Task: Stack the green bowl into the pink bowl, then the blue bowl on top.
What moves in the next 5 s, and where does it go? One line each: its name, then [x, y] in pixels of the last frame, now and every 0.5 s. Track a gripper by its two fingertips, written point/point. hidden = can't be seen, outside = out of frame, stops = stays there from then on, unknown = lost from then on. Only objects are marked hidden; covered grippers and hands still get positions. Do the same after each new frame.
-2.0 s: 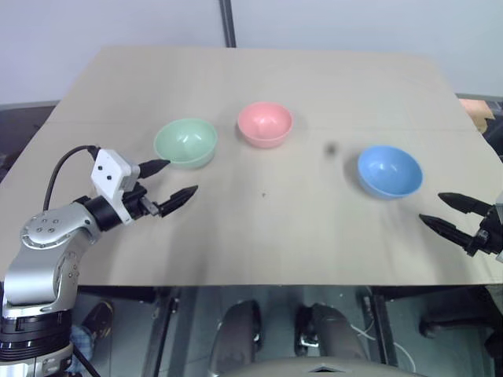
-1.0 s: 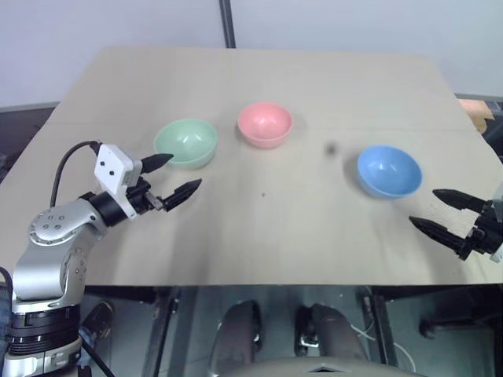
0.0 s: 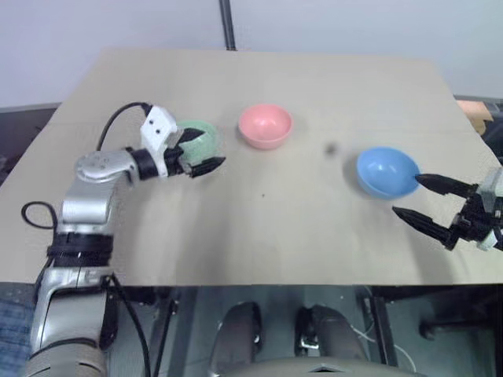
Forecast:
pink bowl: [265, 126] [265, 126] [265, 126] [263, 124] [272, 127] [299, 155] [311, 186] [312, 192] stops
left gripper: [205, 132]/[226, 158] [244, 123]/[257, 154] [258, 128]/[266, 157] [265, 134]/[270, 156] [277, 148]/[279, 154] [289, 175]/[289, 182] [299, 205]/[295, 212] [315, 206]/[290, 226] [312, 146]/[304, 184] [268, 134]/[272, 170] [237, 141]/[242, 171]
right gripper: [414, 177]/[392, 207] [400, 172]/[376, 203] [405, 169]/[379, 200] [412, 166]/[384, 196] [414, 167]/[385, 196] [412, 165]/[383, 195] [409, 166]/[381, 196] [409, 166]/[380, 196] [405, 165]/[377, 195] [398, 166]/[372, 197] [392, 167]/[369, 200]

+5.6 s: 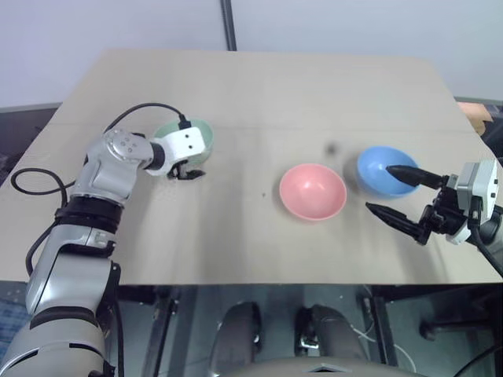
green bowl: [183, 144] [201, 133] [264, 105] [322, 147] [330, 175] [318, 186] [311, 188] stops
blue bowl: [388, 172] [388, 172] [388, 172] [388, 172] [388, 172] [388, 172] [388, 172] [388, 172] [383, 170] [381, 161] [366, 140]
left gripper: [200, 149]/[207, 173] [214, 153]/[218, 159] [268, 135]/[271, 141] [309, 178]/[308, 184] [314, 202]/[309, 208] [312, 186]/[301, 201] [295, 140]/[289, 166] [228, 137]/[233, 157] [209, 156]/[213, 176] stops
right gripper: [386, 168]/[365, 203] [387, 168]/[366, 202] [388, 167]/[366, 202] [388, 166]/[366, 201] [389, 168]/[366, 202] [391, 167]/[367, 201] [390, 164]/[366, 196] [377, 156]/[356, 185] [365, 172]/[350, 195] [366, 175]/[357, 183] [354, 157]/[342, 167]

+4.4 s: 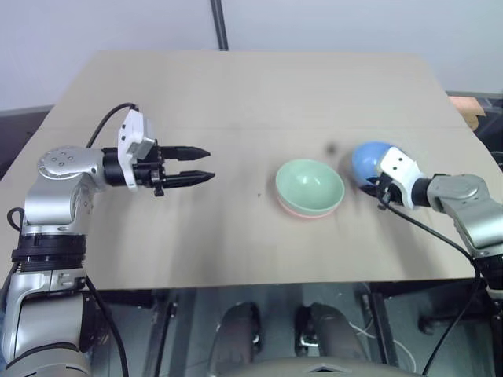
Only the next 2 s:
blue bowl: [382, 167] [379, 138] [326, 153] [313, 178] [313, 178]
right gripper: [366, 180]/[358, 188] [364, 153]/[352, 162] [321, 167]/[312, 183] [322, 165]/[319, 187] [364, 167]/[358, 187]

